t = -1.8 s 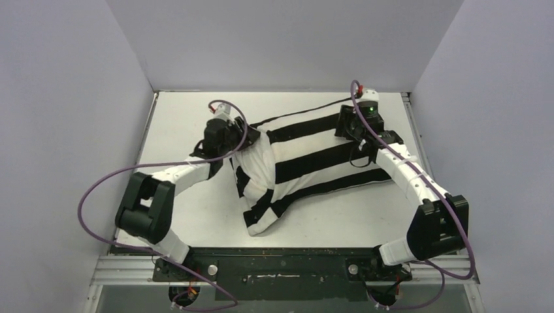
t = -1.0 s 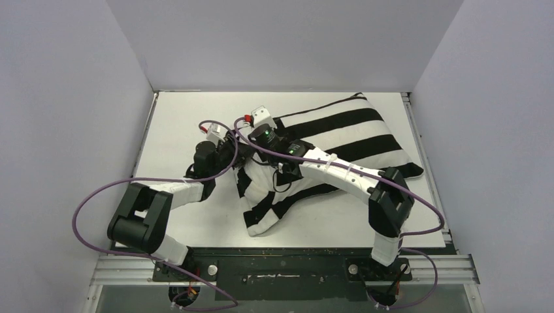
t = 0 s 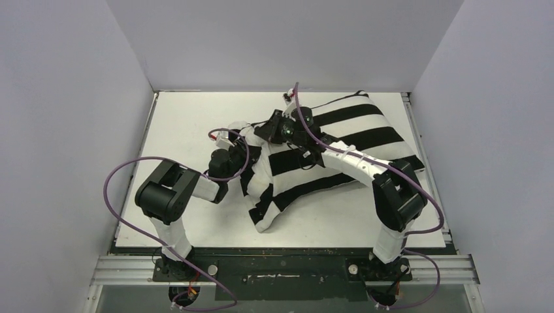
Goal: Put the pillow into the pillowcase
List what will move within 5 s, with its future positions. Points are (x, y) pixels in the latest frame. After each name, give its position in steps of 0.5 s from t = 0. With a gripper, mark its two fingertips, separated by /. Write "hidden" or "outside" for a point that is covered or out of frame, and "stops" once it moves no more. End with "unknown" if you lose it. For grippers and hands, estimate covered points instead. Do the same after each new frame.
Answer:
pillow in black-and-white striped pillowcase: (324, 156) (323, 155) (323, 155) (323, 155) (323, 155) (325, 154) (325, 154) (327, 153) (330, 153) (336, 152) (338, 151)
robot's left gripper: (263, 150)/(265, 148) (262, 150)/(265, 147) (239, 145)/(247, 142) (246, 160)/(247, 160) (242, 158)/(243, 157) (239, 148)/(243, 147) (245, 153)/(247, 152) (240, 142)/(241, 141) (257, 138)/(257, 137) (267, 138)/(268, 138) (265, 136)/(266, 135)
robot's right gripper: (254, 133)/(256, 133) (252, 136)/(259, 136) (266, 127)/(276, 124) (253, 146)/(259, 143) (260, 157)/(265, 155) (264, 152)/(269, 151) (256, 140)/(262, 139) (266, 146)/(269, 146) (269, 151)/(271, 151) (270, 148)/(274, 147) (283, 133)/(293, 131)

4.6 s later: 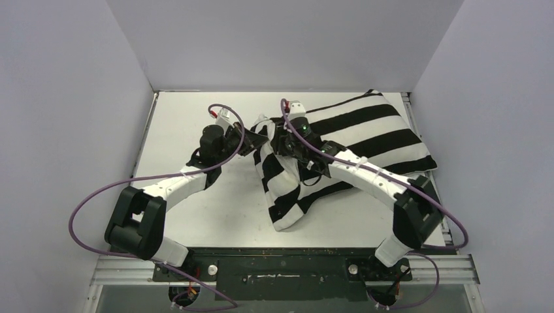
pillow in black-and-white striped pillowcase: (338, 151) (338, 151) (338, 151) (338, 150) (338, 150) (338, 150) (336, 149) (329, 148) (324, 159) (326, 175) (327, 180)
robot's left gripper: (266, 138)/(267, 137) (266, 135)/(266, 135) (265, 133)/(265, 132) (264, 133)/(265, 132) (264, 133)/(265, 133) (264, 133)/(264, 133) (263, 132)/(264, 132) (272, 124)/(273, 124) (278, 123)/(279, 122) (274, 118)/(275, 118) (265, 125)/(268, 122)
robot's right gripper: (272, 144)/(278, 143) (283, 138)/(295, 135) (288, 144)/(299, 140) (290, 141)/(301, 138) (294, 144)/(307, 139) (291, 150)/(305, 144) (295, 140)/(297, 139) (266, 127)/(268, 127) (245, 131)/(247, 130) (243, 130)/(245, 130) (263, 122)/(271, 122)

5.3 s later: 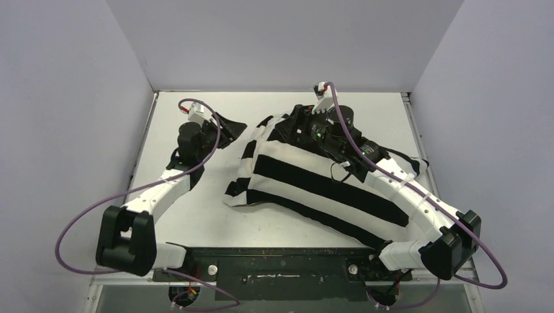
pillow in black-and-white striped pillowcase: (324, 178) (324, 178) (320, 168) (317, 152) (328, 132) (328, 129) (327, 129) (329, 126) (334, 129) (339, 125) (342, 124)
robot's left gripper: (238, 130)/(246, 125) (248, 158)/(253, 157) (253, 125)/(255, 125) (265, 136)/(266, 136) (273, 142)/(276, 141) (245, 143)/(252, 141) (266, 158)/(272, 156) (273, 149)/(274, 149) (273, 153)/(274, 153) (279, 121)/(280, 120) (281, 126)/(282, 126)
robot's right gripper: (277, 125)/(293, 122) (301, 144)/(323, 142) (306, 133)/(308, 132) (285, 119)/(287, 118) (285, 108)/(292, 108) (274, 143)/(286, 139) (287, 153)/(294, 150) (284, 141)/(286, 141) (276, 162)/(277, 162) (287, 138)/(302, 128) (294, 191)/(297, 161)

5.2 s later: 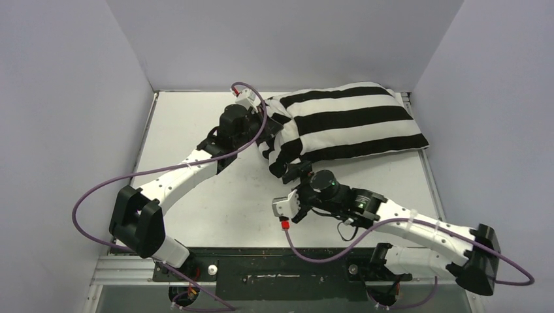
pillow in black-and-white striped pillowcase: (342, 124) (343, 124) (341, 105) (339, 87) (335, 94) (334, 97) (334, 90) (303, 94) (269, 109) (295, 91) (295, 81)
robot's left gripper: (281, 126)/(283, 126) (282, 127)/(284, 127) (212, 84)/(226, 84) (229, 104)/(242, 121) (251, 87)/(262, 107) (262, 77)/(276, 95) (265, 81)/(267, 83) outside outside/(274, 1) (274, 33)/(276, 34) (235, 6)/(237, 7)
robot's right gripper: (293, 192)/(287, 166) (276, 163)/(271, 157) (272, 124)/(273, 121) (314, 69)/(317, 66) (314, 85)/(316, 81) (312, 91)/(314, 88) (316, 86)/(318, 83) outside outside outside outside

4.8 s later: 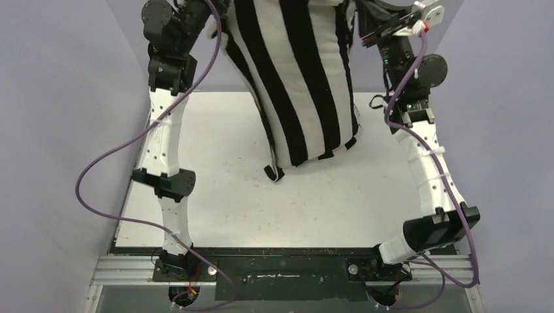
pillow in black-and-white striped pillowcase: (296, 73) (293, 94) (308, 92) (301, 115) (268, 167) (271, 167) (276, 166) (310, 161) stops
robot's left gripper: outside outside outside (248, 6)/(249, 7) (183, 104)/(185, 104) (181, 116)/(194, 111) (187, 128)/(201, 125) (252, 143)/(256, 142) (225, 129)/(232, 125) (227, 143)/(233, 140) (231, 122)/(232, 121)
robot's right gripper: outside outside outside outside (360, 147)/(381, 117) (336, 140)/(353, 143) (344, 142)/(351, 144) (378, 126)/(382, 128) (295, 128)/(309, 127) (254, 131)/(272, 128) (265, 132)/(268, 132)

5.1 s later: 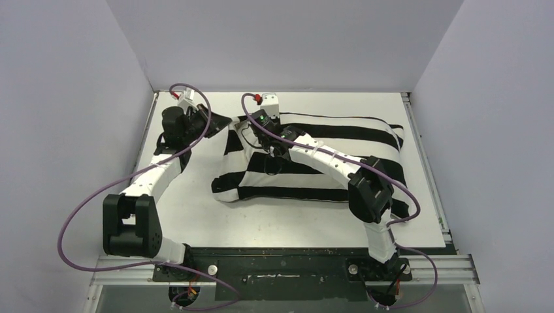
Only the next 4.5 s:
pillow in black-and-white striped pillowcase: (313, 160) (305, 157) (304, 157) (303, 157) (305, 155) (312, 151) (322, 143) (318, 146) stops
robot's left gripper: (229, 119)/(230, 119) (249, 125)/(249, 125) (248, 124)/(249, 124) (250, 130)/(250, 130) (260, 130)/(260, 130) (267, 126)/(268, 126) (281, 123)/(282, 122) (266, 136)/(269, 134) (248, 145)/(255, 142) (245, 148)/(253, 147)
robot's right gripper: (268, 132)/(270, 132) (250, 126)/(252, 126) (251, 125)/(252, 125) (249, 124)/(250, 125) (229, 118)/(231, 118) (229, 113)/(230, 113) (238, 109)/(239, 109) (257, 112)/(257, 113) stops

